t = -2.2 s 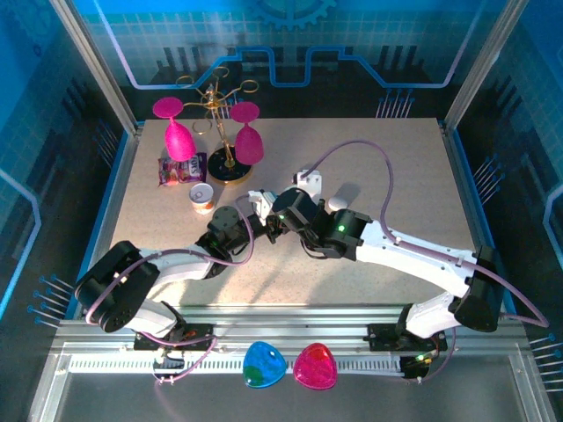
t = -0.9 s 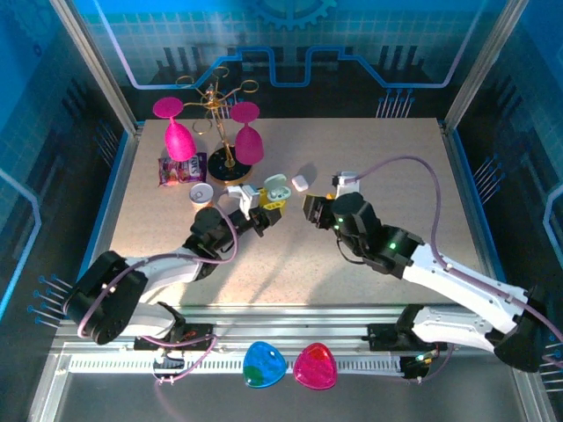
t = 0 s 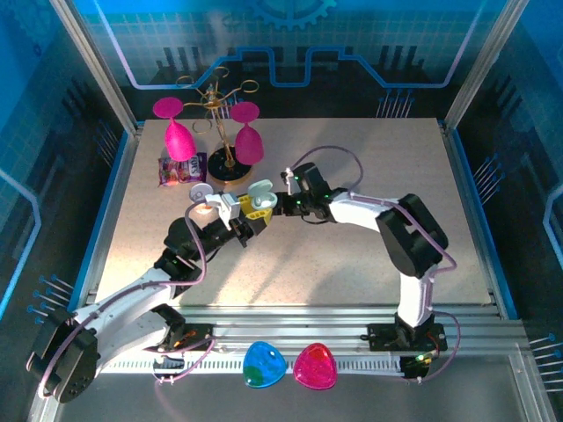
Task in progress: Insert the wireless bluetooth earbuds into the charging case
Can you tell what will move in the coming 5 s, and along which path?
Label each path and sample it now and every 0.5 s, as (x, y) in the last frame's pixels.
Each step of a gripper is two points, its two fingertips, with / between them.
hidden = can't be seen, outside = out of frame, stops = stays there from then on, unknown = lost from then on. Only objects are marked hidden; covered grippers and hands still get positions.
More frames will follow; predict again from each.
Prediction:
wireless earbud: hidden hidden hidden hidden hidden (264, 235) (263, 236) (264, 239) (266, 244) (267, 248) (267, 250)
robot's right gripper: (266, 207)/(279, 207) (258, 215)/(267, 215) (258, 228)/(267, 227) (251, 217)/(260, 215) (252, 225)/(261, 223) (258, 229)/(266, 227) (255, 221)/(263, 218) (251, 227)/(258, 225) (264, 241)/(271, 239) (263, 232)/(270, 229) (259, 244)/(264, 241)

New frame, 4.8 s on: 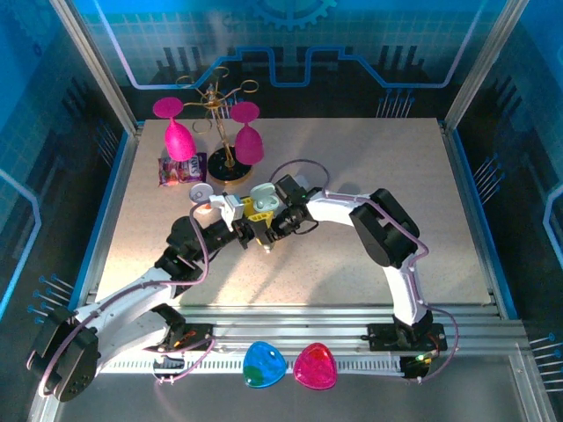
mint green charging case: (264, 199) (264, 199) (264, 199) (264, 199) (264, 199) (264, 198) (268, 200) (271, 204) stops
robot's left gripper: (265, 202)/(271, 210) (265, 202)/(272, 210) (265, 202)/(272, 210) (265, 202)/(272, 210) (265, 202)/(272, 210) (263, 200)/(270, 208) (268, 204)/(275, 212) (271, 208)/(278, 216) stops
robot's right gripper: (259, 242)/(265, 239) (261, 247)/(266, 244) (263, 250)/(268, 248) (264, 255)/(269, 253) (267, 257)/(270, 255) (282, 242)/(286, 240) (296, 214)/(300, 211) (284, 202)/(288, 199) (283, 204)/(287, 200) (281, 207)/(285, 203) (276, 212)/(283, 204)

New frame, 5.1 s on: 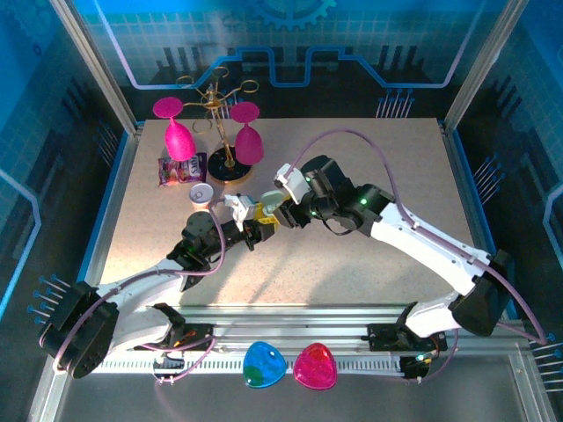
mint green charging case: (274, 205) (277, 211) (280, 220) (283, 222) (288, 229) (289, 229) (291, 229) (292, 229) (294, 229) (300, 229) (301, 227)
robot's left gripper: (273, 209)/(279, 217) (278, 213)/(283, 223) (280, 216)/(284, 227) (287, 220)/(289, 231) (291, 229)/(291, 239) (292, 230)/(291, 241) (293, 229)/(292, 240) (294, 228)/(293, 238) (296, 221)/(293, 244) (276, 200)/(285, 231) (265, 210)/(278, 238)
robot's right gripper: (276, 212)/(285, 203) (285, 199)/(303, 187) (282, 205)/(300, 194) (287, 227)/(297, 210) (292, 236)/(294, 224) (295, 240)/(297, 226) (298, 240)/(299, 226) (299, 240)/(300, 228) (302, 237)/(303, 229) (306, 237)/(309, 229) (306, 233)/(310, 228)

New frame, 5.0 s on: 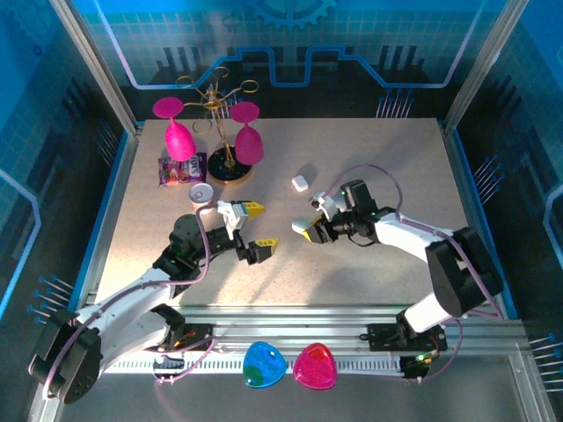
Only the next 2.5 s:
robot's left gripper: (265, 210)/(278, 238) (260, 211)/(276, 237) (235, 199)/(261, 216) (191, 200)/(222, 205) (187, 198)/(216, 200) (185, 197)/(214, 198)
robot's right gripper: (306, 233)/(310, 228) (304, 232)/(311, 226) (312, 216)/(329, 204) (353, 202)/(384, 197) (367, 203)/(397, 200) (366, 199)/(395, 196)

